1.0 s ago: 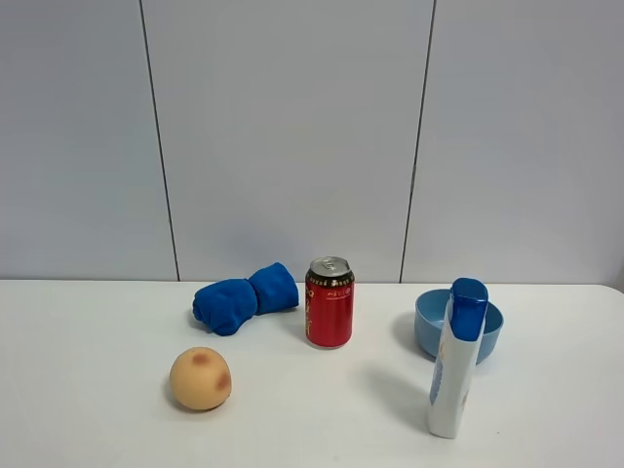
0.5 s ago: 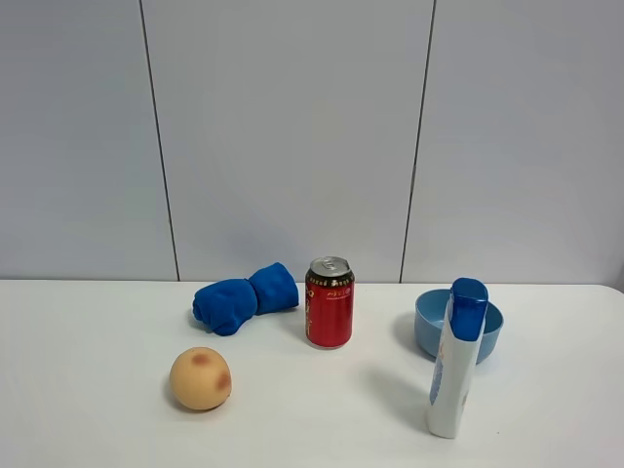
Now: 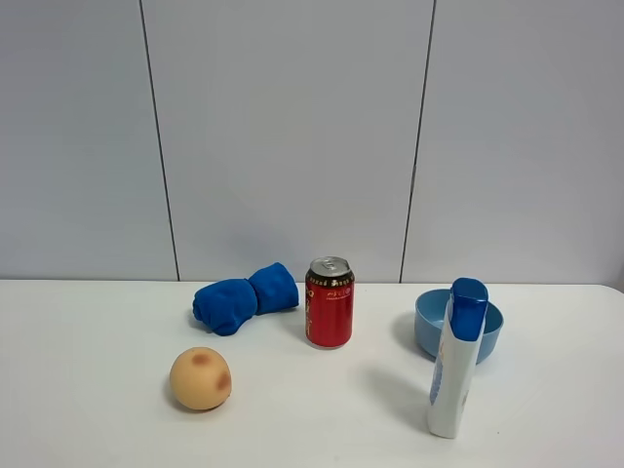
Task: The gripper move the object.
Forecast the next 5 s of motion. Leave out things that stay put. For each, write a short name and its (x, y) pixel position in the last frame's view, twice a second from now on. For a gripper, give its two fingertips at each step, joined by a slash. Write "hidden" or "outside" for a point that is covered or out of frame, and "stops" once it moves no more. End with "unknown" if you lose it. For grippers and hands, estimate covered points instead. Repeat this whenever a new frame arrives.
rolled blue towel: (245, 298) (245, 298) (245, 298) (245, 298) (245, 298) (245, 298) (245, 298) (245, 298) (245, 298) (249, 301) (224, 206)
black robot gripper: outside outside outside (134, 155)/(131, 152) (185, 193)/(183, 190) (242, 221)/(239, 218) (249, 280)/(244, 275) (260, 307)/(244, 290) (263, 314)/(246, 296) (263, 310)/(251, 297) (240, 212)/(223, 200)

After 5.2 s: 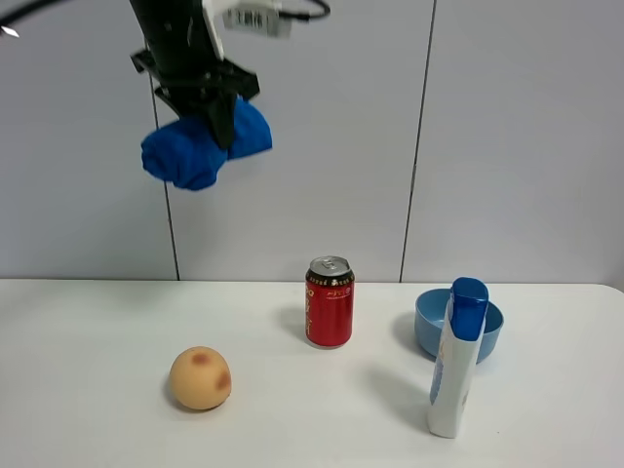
rolled blue towel: (206, 142) (145, 31) (183, 165) (228, 294) (271, 372) (292, 395) (306, 399) (315, 401) stops
black robot gripper: (225, 147)/(203, 136) outside outside (257, 272)/(211, 275) (291, 347)/(255, 354) (313, 368)/(274, 378) (341, 361)/(287, 376) (359, 296)/(290, 311) (360, 182)/(281, 191) outside outside

